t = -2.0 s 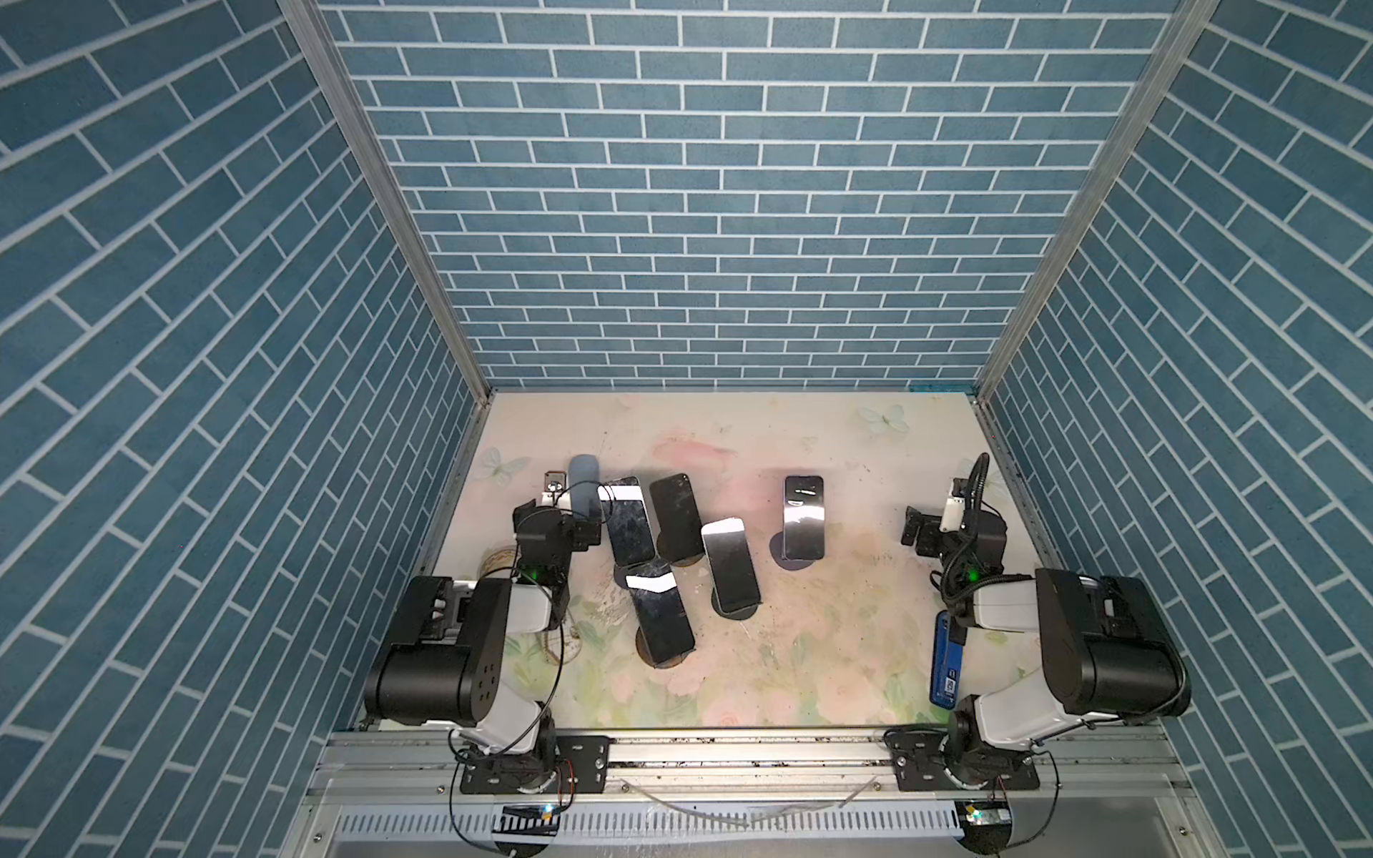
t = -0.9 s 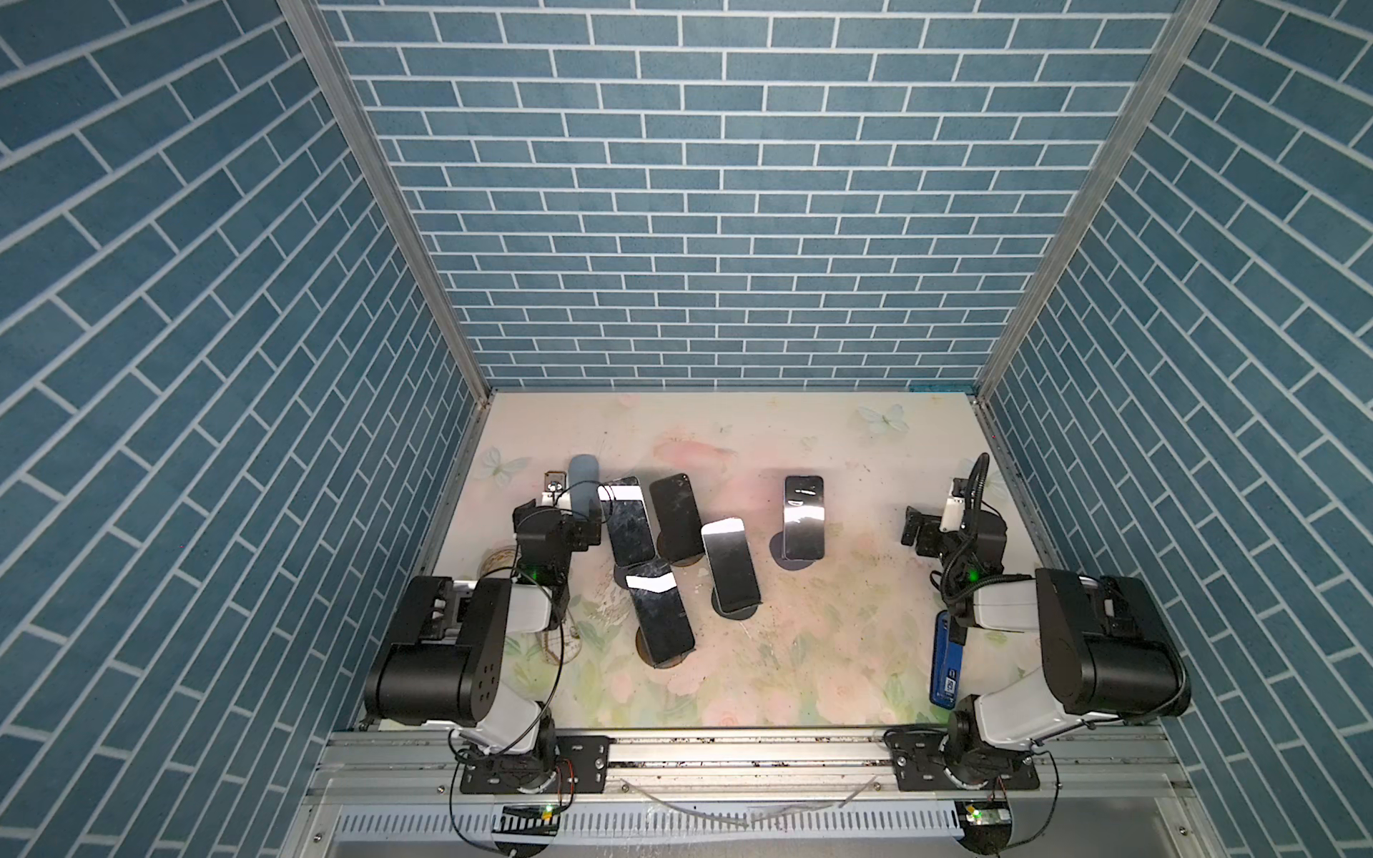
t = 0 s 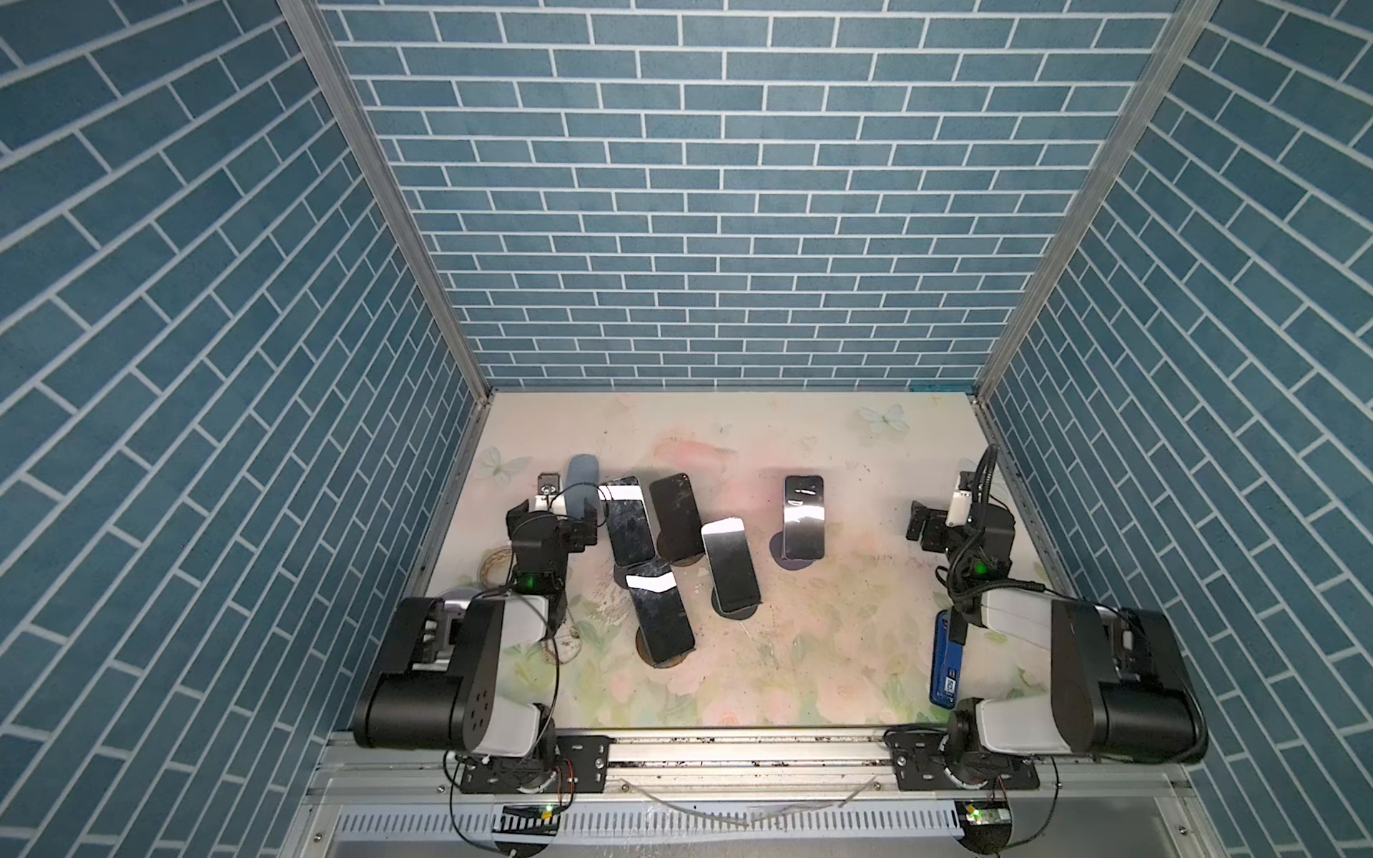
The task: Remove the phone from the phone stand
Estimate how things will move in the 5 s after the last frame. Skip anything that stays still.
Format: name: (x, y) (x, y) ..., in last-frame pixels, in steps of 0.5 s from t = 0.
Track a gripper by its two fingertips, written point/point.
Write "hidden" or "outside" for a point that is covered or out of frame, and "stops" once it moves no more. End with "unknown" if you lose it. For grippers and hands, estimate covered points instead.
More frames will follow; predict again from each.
black smartphone: (802, 517) (802, 517) (802, 517) (802, 517) (802, 517) (802, 517) (802, 517) (807, 505) (855, 505) (870, 510) (855, 514)
robot's left gripper: (531, 502)/(585, 501) (487, 497)/(544, 475) (509, 516)/(564, 489) (553, 512)/(609, 497) (573, 516)/(628, 505) (576, 516)/(631, 506) (575, 516)/(631, 506) (597, 512)/(653, 510) (663, 501)/(718, 518) (692, 494)/(744, 514) (690, 493)/(743, 514)
robot's right gripper: (914, 504)/(966, 511) (911, 469)/(959, 484) (834, 471)/(885, 478) (794, 487)/(843, 488) (776, 492)/(826, 491) (780, 497)/(823, 496) (781, 500)/(818, 499) (783, 486)/(822, 486) (840, 462)/(880, 469) (852, 502)/(889, 508) (827, 504)/(862, 506)

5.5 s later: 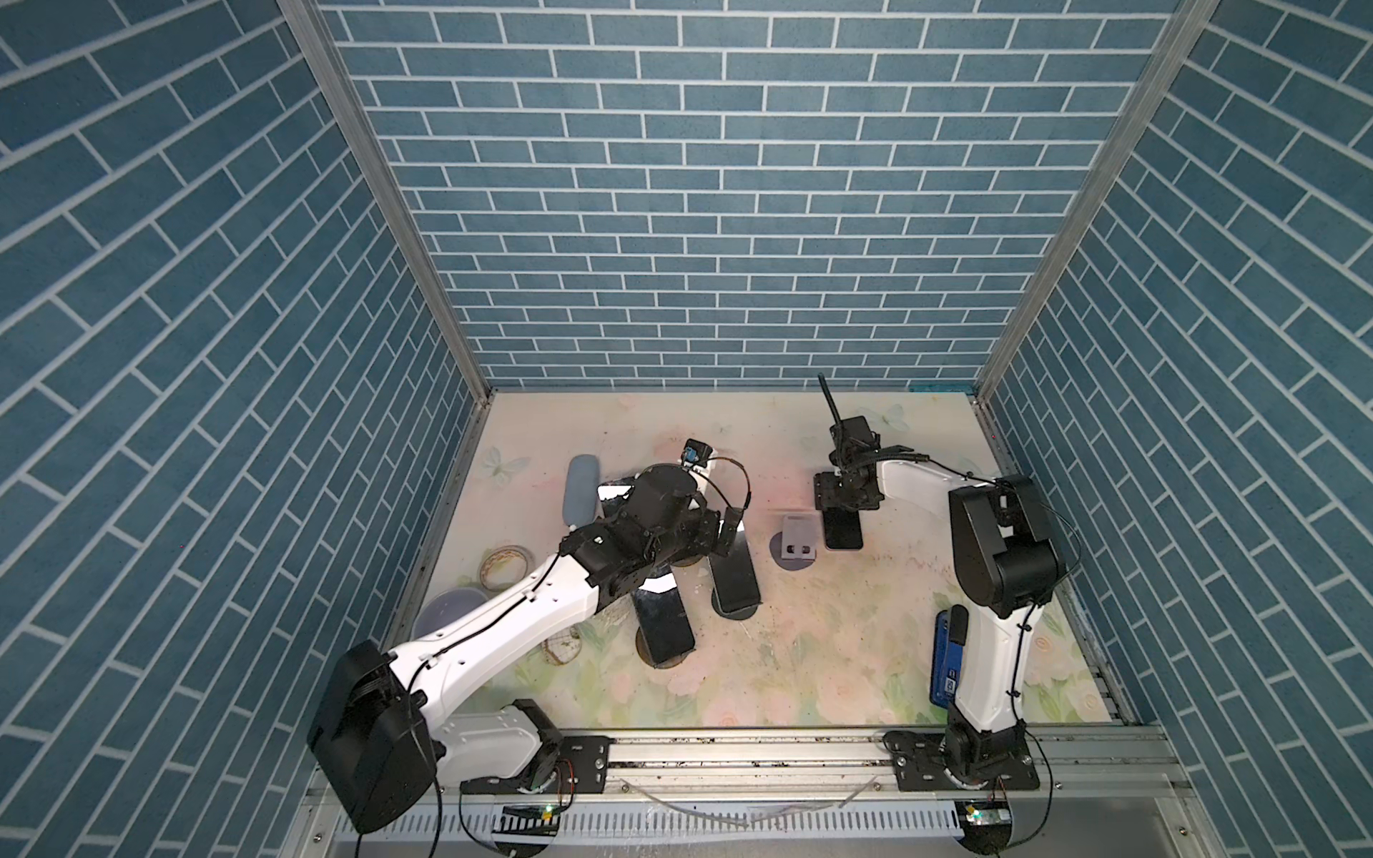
purple-grey phone stand: (796, 541) (796, 541) (796, 541) (796, 541) (796, 541) (796, 541) (796, 541) (796, 541) (796, 541) (791, 517) (832, 481)
robot's right gripper: (817, 500)/(851, 500) (816, 497)/(850, 497) (816, 496)/(851, 496) (815, 495)/(852, 495) (820, 492)/(858, 492) (814, 457)/(857, 455) (789, 502)/(831, 500) (776, 516)/(817, 515) (780, 534)/(810, 533) (777, 518)/(807, 517) (823, 470)/(853, 474)

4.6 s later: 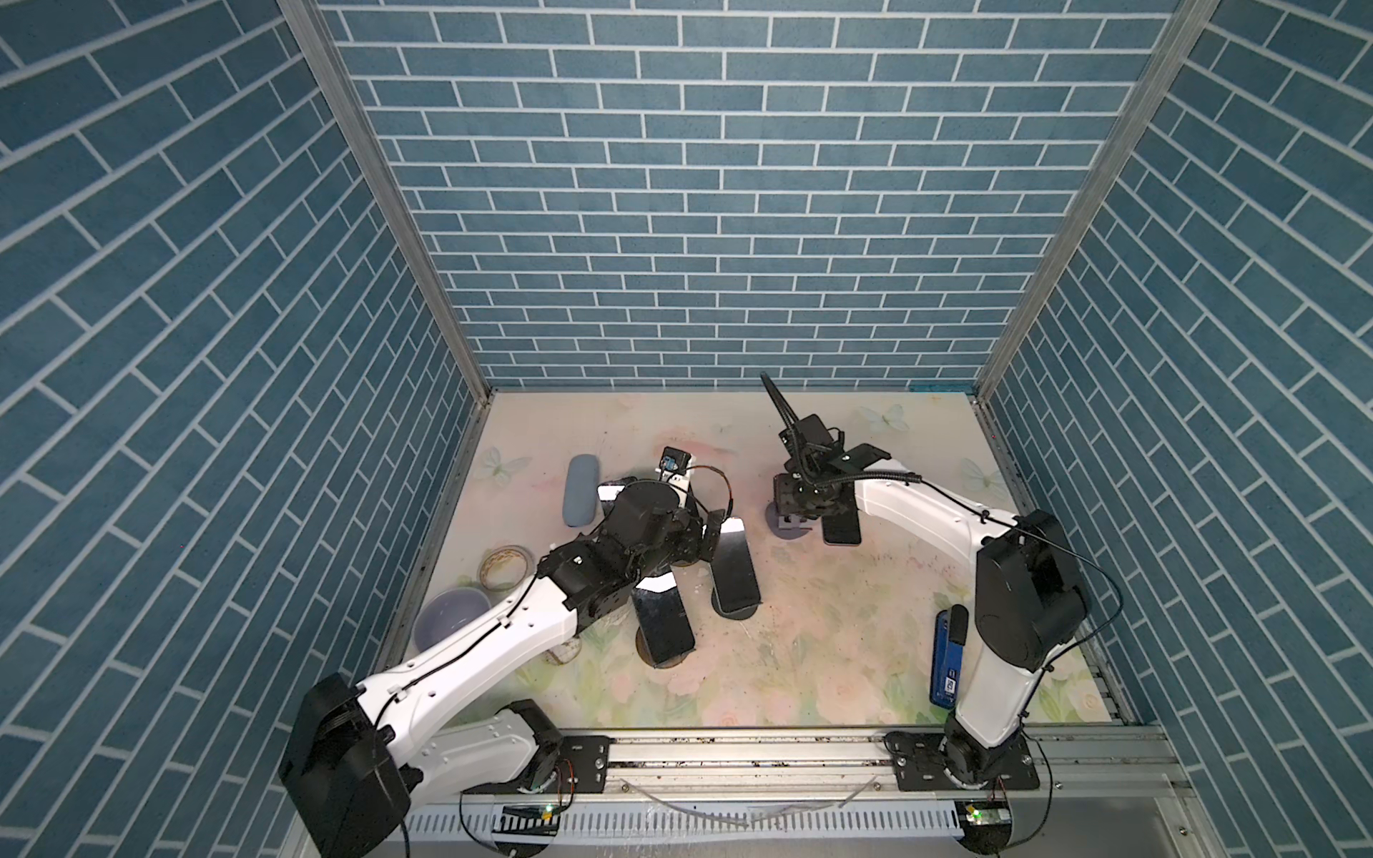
purple-grey phone stand: (789, 508) (847, 478) (886, 478) (894, 488) stops
robot's left gripper: (668, 495)/(723, 513) (666, 495)/(722, 513) (667, 498)/(722, 517) (667, 500)/(722, 518) (667, 495)/(722, 512) (654, 499)/(710, 514) (642, 504)/(699, 519) (631, 506)/(690, 517) (606, 502)/(668, 510) (589, 508)/(652, 515) (582, 513)/(646, 518)
robot's right gripper: (777, 501)/(807, 501) (843, 465)/(872, 470) (875, 465)/(904, 473) (882, 477)/(911, 485) (876, 479)/(916, 490) (883, 457)/(926, 470) (868, 457)/(914, 465) (826, 490)/(873, 490) (779, 508)/(826, 500) (738, 536)/(784, 521) (707, 556)/(753, 533)

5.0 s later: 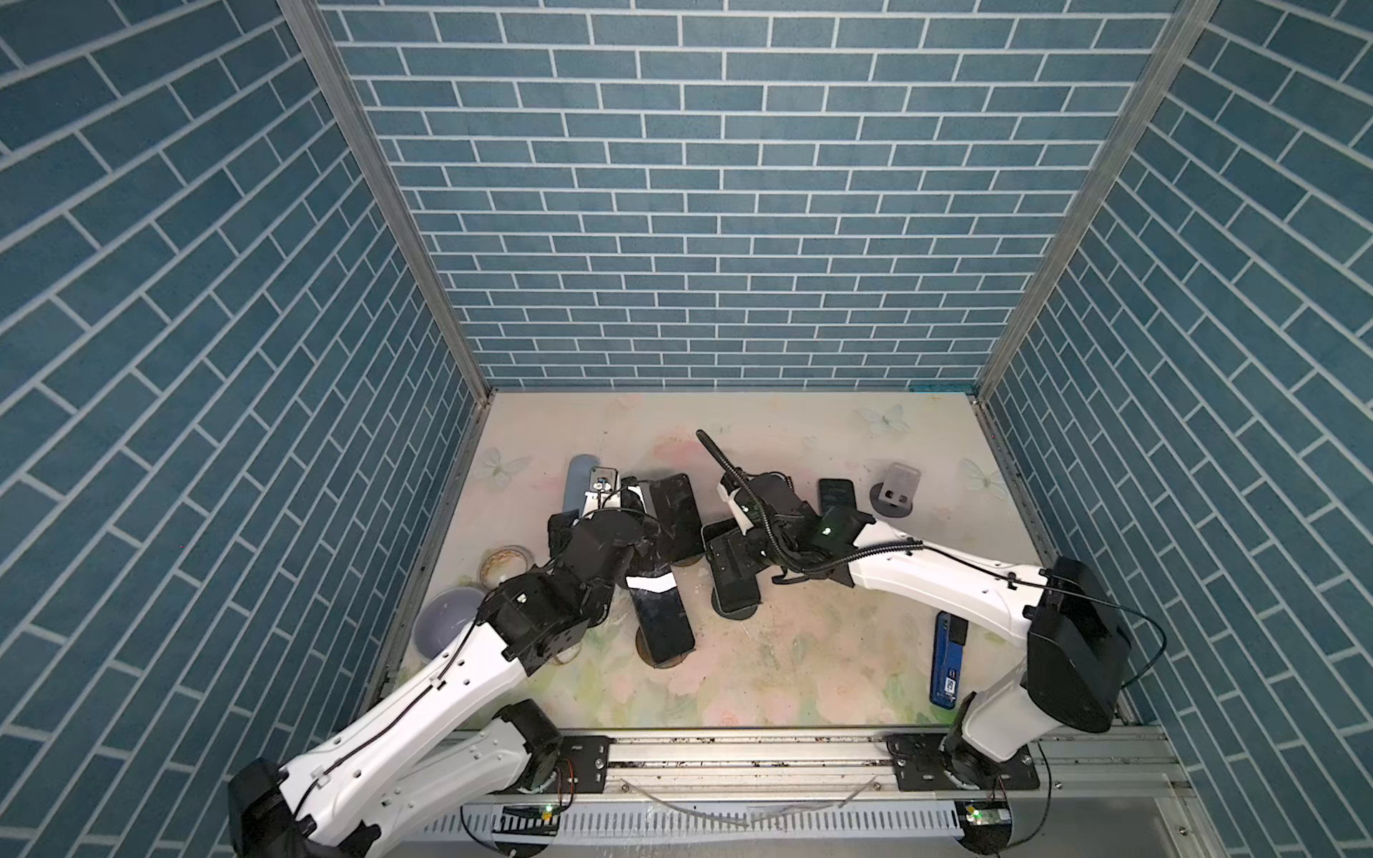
black smartphone: (729, 564) (729, 564) (729, 564) (733, 561) (741, 548) (771, 517) (794, 523) (792, 532) (794, 526) (792, 515) (794, 513)
robot's right gripper: (707, 556)/(753, 533) (702, 553)/(750, 531) (703, 557)/(745, 539) (707, 557)/(743, 542) (712, 539)/(749, 527) (750, 497)/(788, 493) (770, 511)/(807, 510) (775, 527)/(809, 526) (772, 512)/(805, 512) (772, 503)/(805, 502) (775, 501)/(808, 500)

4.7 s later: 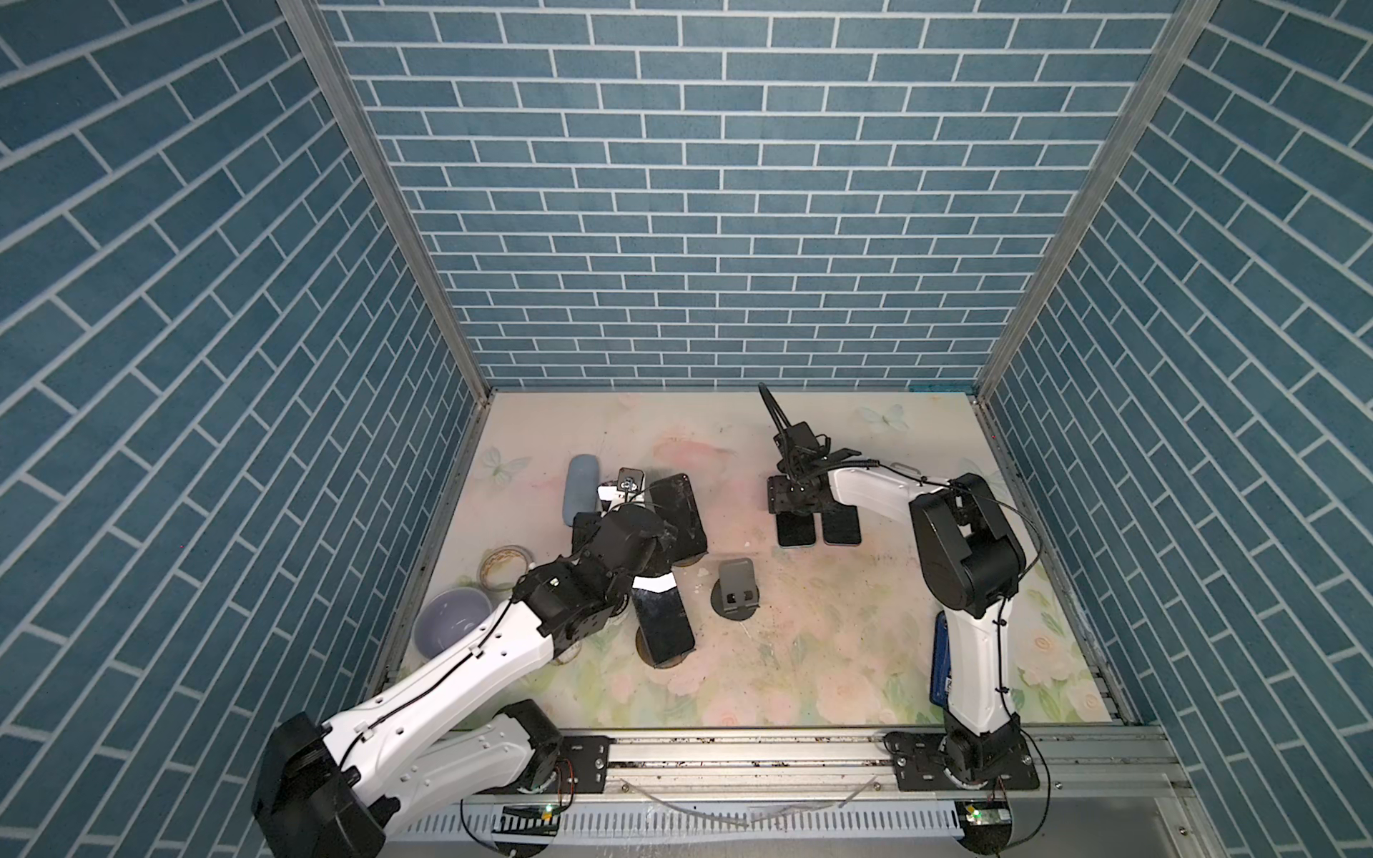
robot's left gripper: (603, 515)/(664, 525) (604, 514)/(664, 524) (604, 515)/(665, 525) (609, 518)/(668, 529) (615, 513)/(674, 525) (619, 509)/(679, 520) (650, 507)/(710, 520) (630, 505)/(693, 515) (598, 520)/(663, 526) (589, 527)/(654, 532) (588, 527)/(653, 532)
robot's right gripper: (773, 501)/(807, 501) (775, 501)/(809, 500) (774, 501)/(812, 500) (773, 501)/(812, 500) (779, 489)/(820, 490) (786, 500)/(828, 500) (791, 510)/(833, 512) (740, 539)/(786, 534) (719, 567)/(766, 558) (708, 573)/(754, 563) (716, 578)/(764, 569)

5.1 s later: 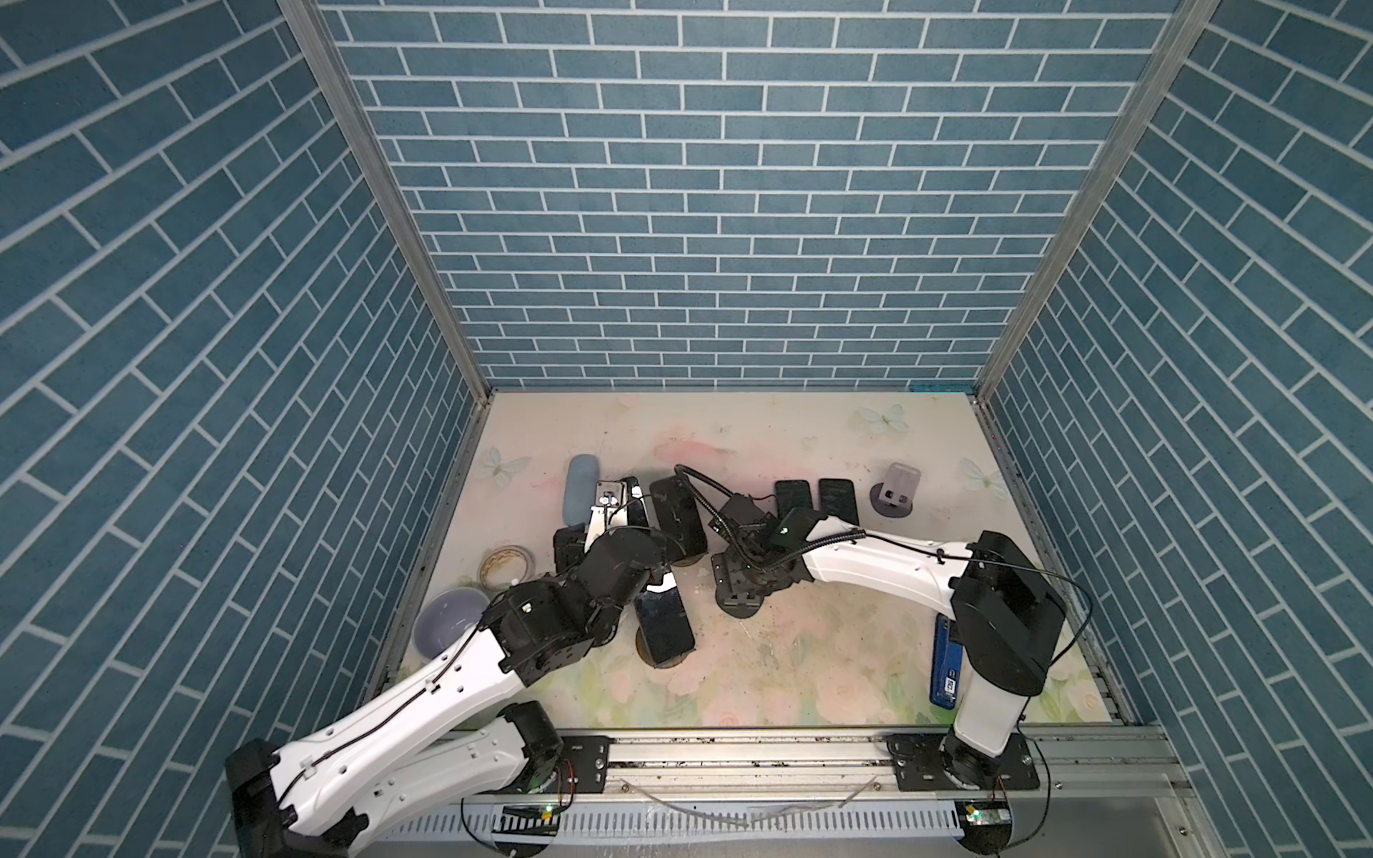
dark grey phone stand: (738, 588) (747, 585) (748, 584) (751, 575) (801, 550) (859, 547) (907, 562) stops
robot's left gripper: (588, 526)/(653, 532) (588, 528)/(653, 534) (585, 532)/(649, 538) (584, 532)/(649, 538) (584, 531)/(649, 538) (587, 527)/(652, 533) (589, 526)/(653, 533) (577, 529)/(642, 529) (570, 530)/(636, 526) (577, 538)/(642, 531) (588, 565)/(649, 547)
robot's right gripper: (720, 580)/(768, 571) (730, 586)/(776, 574) (732, 578)/(765, 570) (735, 575)/(767, 567) (785, 528)/(817, 528) (865, 542)/(899, 549) (896, 547)/(928, 557) (897, 541)/(929, 552) (889, 525)/(942, 541) (847, 506)/(899, 509) (815, 512)/(863, 510)

